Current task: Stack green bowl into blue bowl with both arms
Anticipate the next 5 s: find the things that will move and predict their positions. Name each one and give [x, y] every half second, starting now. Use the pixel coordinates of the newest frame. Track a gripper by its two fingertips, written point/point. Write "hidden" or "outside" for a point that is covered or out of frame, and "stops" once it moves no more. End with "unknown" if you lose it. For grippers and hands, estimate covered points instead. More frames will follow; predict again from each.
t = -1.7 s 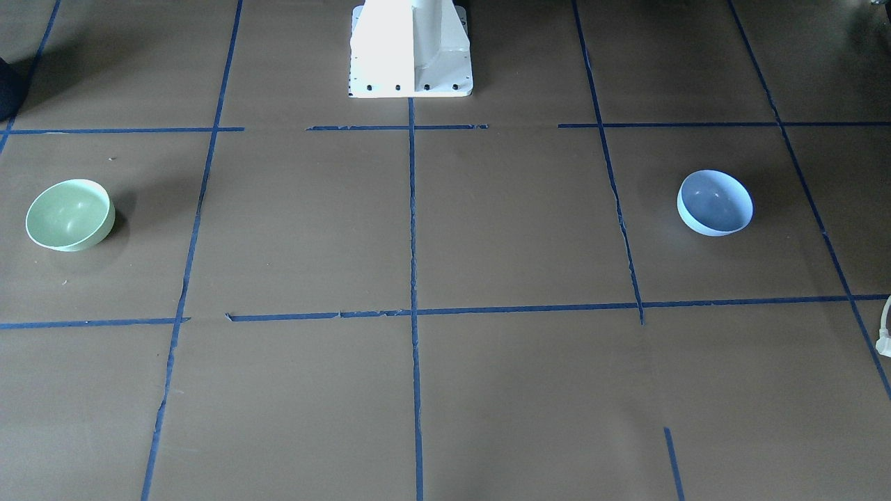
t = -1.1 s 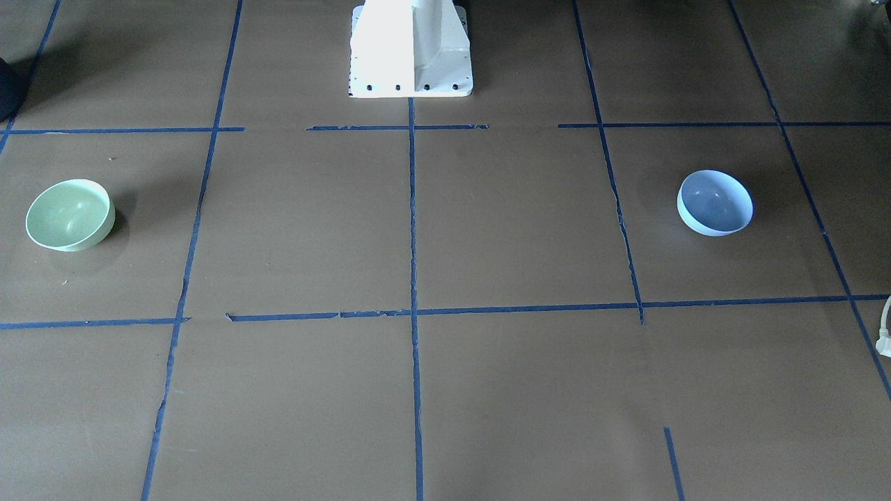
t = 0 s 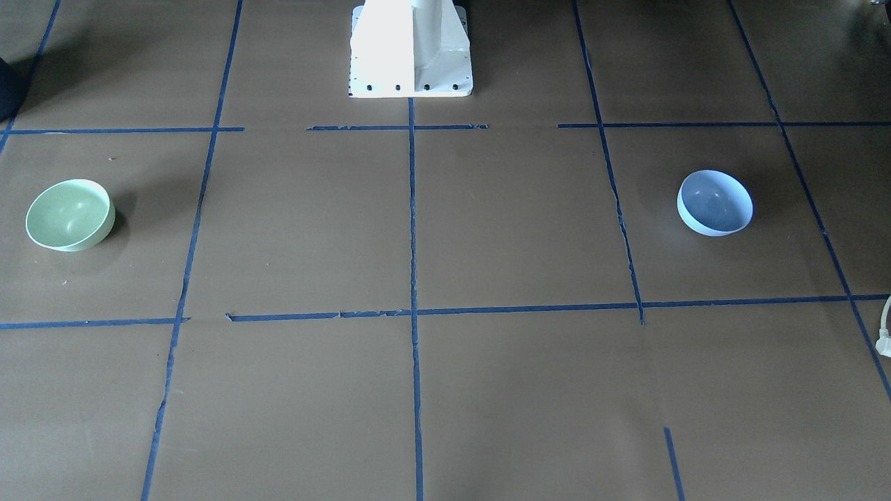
blue bowl: [714, 203] [714, 203] [714, 203] [714, 203] [712, 200] [708, 194] [694, 192] [631, 201] [536, 211] [439, 213] [420, 217]
robot's left gripper: outside outside/[865, 187] [825, 197]/[786, 197] [781, 196]/[743, 196] [759, 195]/[728, 195] [743, 197]/[737, 197] [725, 189]/[723, 189] [666, 204]/[665, 204] [529, 204]/[527, 205] [464, 206]/[462, 206] [452, 209]/[449, 210]

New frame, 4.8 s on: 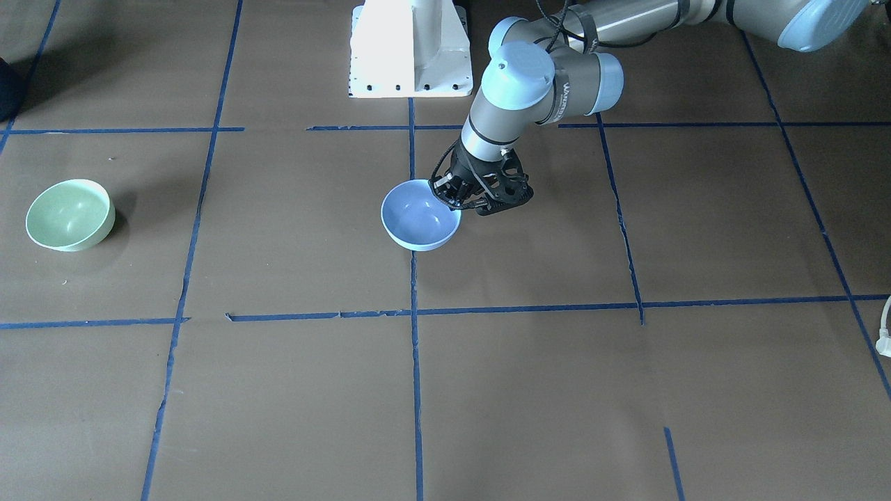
green bowl: [71, 216] [71, 216] [71, 216] [71, 216] [71, 216] [72, 216] [90, 217] [142, 220] [194, 223] [257, 217] [332, 204]
robot's left gripper: [452, 209]/[450, 209] [461, 206]/[442, 211] [501, 201]/[456, 214] [553, 185]/[504, 192] [587, 179]/[536, 184] [589, 178]/[538, 183] [592, 179]/[541, 185] [619, 186]/[568, 193] [646, 198]/[597, 208] [724, 213]/[668, 218] [789, 212]/[730, 215]
robot's right gripper: outside outside outside [46, 207]/[4, 210] [79, 209]/[38, 212] [87, 214]/[56, 216] [82, 220]/[80, 220] [110, 226]/[108, 226] [196, 230]/[194, 231] [302, 216]/[300, 217] [375, 198]/[373, 198]

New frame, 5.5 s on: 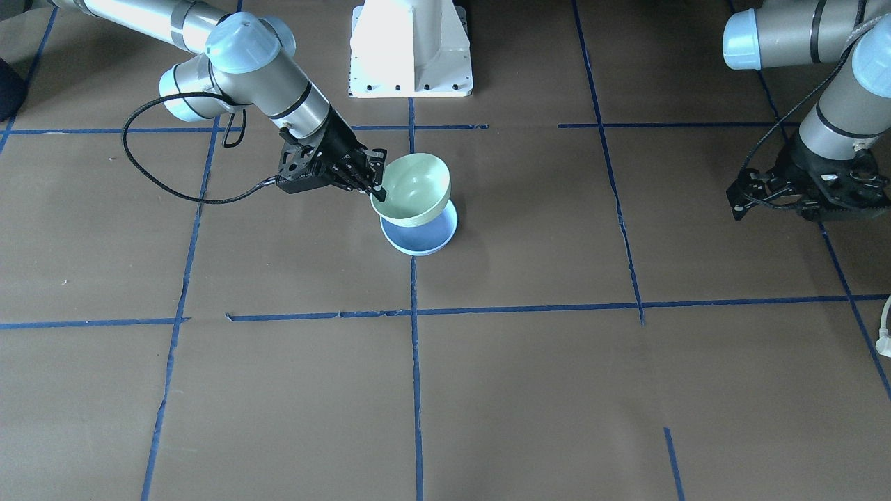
green bowl: [411, 189] [416, 209] [418, 217] stops
robot's left gripper: [797, 213]/[738, 217] [802, 213]/[743, 217] [816, 213]/[756, 216] [858, 202]/[797, 202] outside/[856, 195] outside outside stops
robot's right gripper: [393, 201]/[391, 201] [406, 202]/[384, 206] [376, 221]/[332, 226] [248, 237]/[193, 247] [90, 232]/[31, 249] [14, 211]/outside outside outside outside outside outside

